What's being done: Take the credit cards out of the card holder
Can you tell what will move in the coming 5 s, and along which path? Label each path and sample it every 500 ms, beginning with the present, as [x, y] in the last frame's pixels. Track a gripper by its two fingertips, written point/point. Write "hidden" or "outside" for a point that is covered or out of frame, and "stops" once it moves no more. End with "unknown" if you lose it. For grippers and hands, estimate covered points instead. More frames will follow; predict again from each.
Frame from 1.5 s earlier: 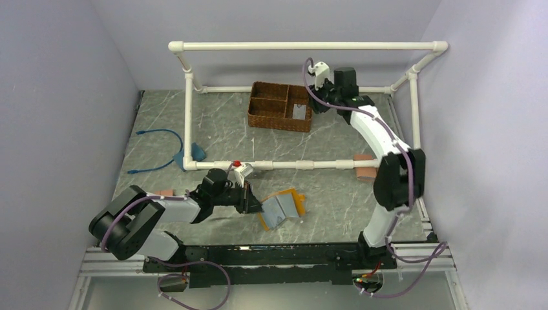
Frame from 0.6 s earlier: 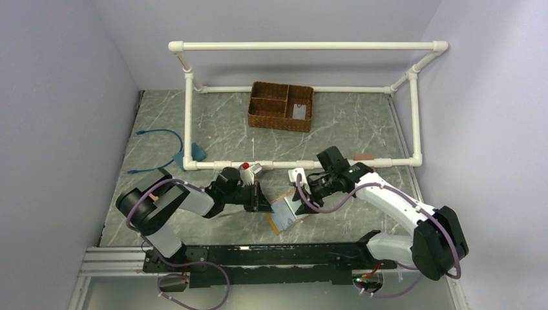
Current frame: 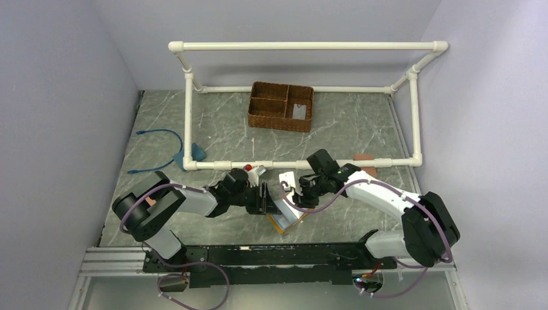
left gripper: [279, 210]/[279, 214] [282, 208]/[282, 212] [284, 206]/[284, 210] [286, 204]/[286, 208] [288, 202]/[288, 207] [288, 199]/[288, 205] [279, 201]/[277, 206] [276, 200]/[272, 206] [283, 196]/[277, 204] [287, 194]/[281, 202] [288, 194]/[282, 201]
right gripper: [293, 199]/[298, 206] [291, 206]/[301, 208] [289, 214]/[305, 211] [289, 218]/[307, 212] [290, 216]/[307, 210] [292, 210]/[302, 207] [292, 205]/[297, 204] [289, 199]/[293, 200] [287, 194]/[291, 195] stops

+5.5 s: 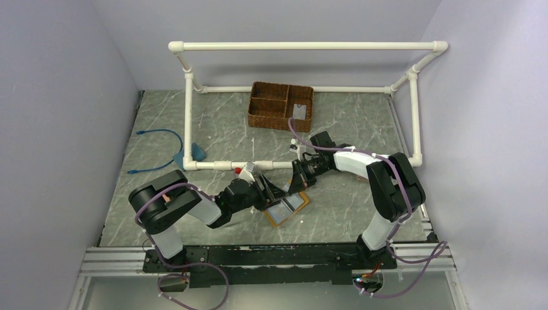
orange card holder: [286, 206] [288, 200] [288, 199] [289, 197] [288, 198] [286, 198] [277, 201] stops
grey card with black stripe: [293, 201] [294, 196] [294, 195] [294, 194] [292, 196] [288, 196] [281, 199] [279, 200] [278, 200] [276, 202] [272, 203]
left gripper: [287, 194]/[281, 202] [286, 192]/[281, 199] [289, 190]/[283, 196] [286, 190]/[283, 194] [283, 192]/[282, 195] [281, 193]/[280, 196] [273, 196]/[273, 199] [272, 197]/[272, 199] [272, 196]/[272, 199] [270, 197]/[270, 200] [266, 198]/[266, 200]

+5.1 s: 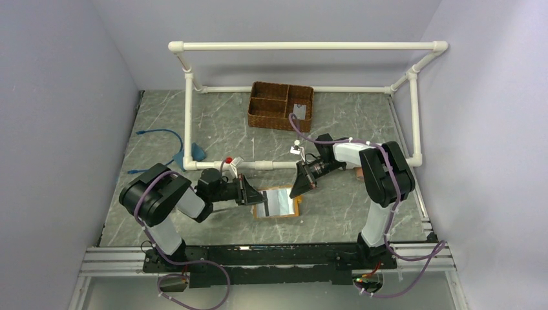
grey card with black stripe: [271, 203] [266, 201] [262, 198] [269, 198] [281, 199] [281, 198] [281, 201] [284, 194] [293, 155] [301, 102] [301, 104]
left gripper: [265, 198]/[265, 200] [260, 195]/[260, 198] [257, 193]/[257, 195] [264, 192]/[264, 195] [277, 192]/[277, 196] [278, 191]/[277, 194] [279, 193]/[276, 197] [277, 192]/[267, 200] [264, 197]/[248, 211] [255, 200]/[241, 214] [257, 201]/[243, 213]
right gripper: [289, 196]/[292, 198] [290, 196]/[293, 198] [294, 190]/[299, 191] [292, 180]/[299, 191] [286, 173]/[294, 198] [285, 183]/[289, 194] [285, 190]/[287, 193] [289, 186]/[291, 188] [298, 149]/[301, 151] [303, 97]/[306, 100] [301, 107]/[304, 110]

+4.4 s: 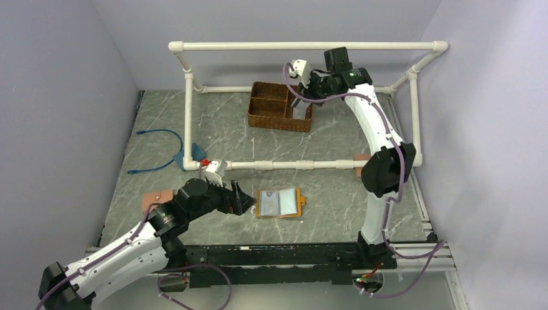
grey card with black stripe: [301, 102] [301, 104] [301, 106] [301, 108] [302, 110] [302, 112] [302, 114] [302, 116] [302, 118] stops
grey printed card: [299, 111] [299, 112] [300, 113] [301, 115] [301, 116] [302, 117] [302, 118] [303, 119] stops
left gripper: [255, 200]/[241, 214] [257, 201]/[243, 213] [258, 201]/[246, 213] [260, 201]/[248, 212] [261, 201]/[250, 211] [263, 202]/[253, 211] [264, 202]/[255, 210] [266, 202]/[258, 209] [267, 202]/[260, 209] [268, 203]/[263, 208] [270, 203]/[265, 208]
right gripper: [303, 96]/[307, 98] [301, 106]/[305, 109] [299, 117]/[303, 119] [297, 127]/[301, 129] [295, 137]/[299, 139] [293, 148]/[297, 149] [291, 158]/[295, 159] [289, 168]/[293, 169] [287, 179]/[291, 179] [285, 189]/[289, 189] [283, 199]/[287, 199]

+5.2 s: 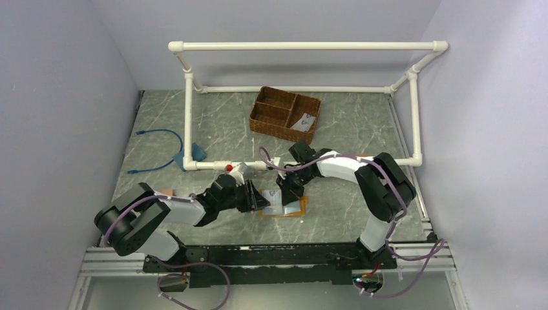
left gripper: [271, 203]/[266, 207] [272, 203]/[268, 207] [273, 202]/[269, 206] [274, 202]/[270, 206] [276, 201]/[271, 206] [277, 201]/[273, 205] [278, 201]/[274, 205] [280, 200]/[275, 204] stops

